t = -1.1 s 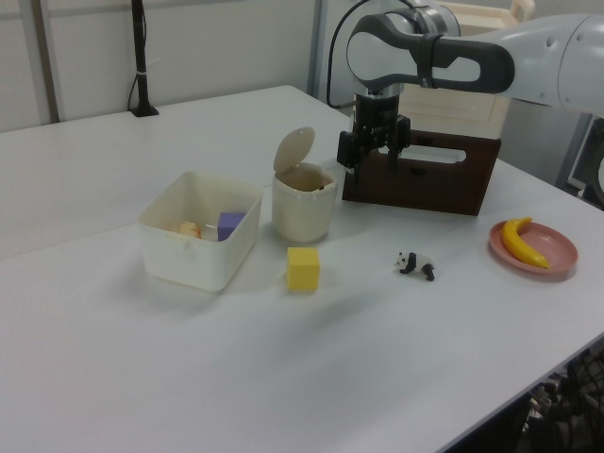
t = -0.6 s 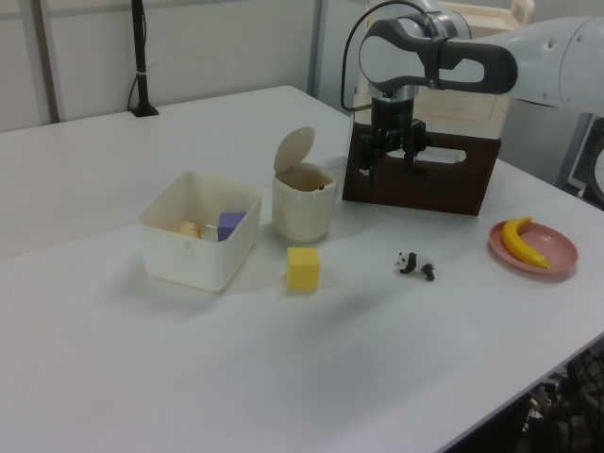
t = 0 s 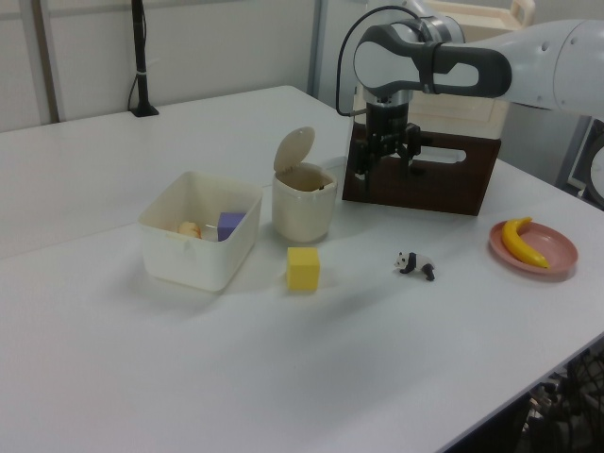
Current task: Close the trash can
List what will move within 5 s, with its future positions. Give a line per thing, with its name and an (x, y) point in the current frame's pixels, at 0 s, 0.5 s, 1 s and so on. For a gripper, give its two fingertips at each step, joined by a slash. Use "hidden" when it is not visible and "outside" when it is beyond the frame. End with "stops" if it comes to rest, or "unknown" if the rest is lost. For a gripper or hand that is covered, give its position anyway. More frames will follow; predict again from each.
cream trash can lid: (294, 150) (294, 150) (294, 150) (294, 150) (294, 150) (301, 159) (305, 168) (305, 176) stops
gripper: (402, 177)/(367, 189) (373, 178)/(344, 186) (322, 158)/(322, 158) (302, 105)/(301, 105) (295, 112)/(295, 112) (303, 149)/(302, 149) (308, 164)/(308, 164) (309, 182)/(309, 182) (337, 178)/(332, 179) (389, 158)/(353, 166) (392, 160)/(355, 167)

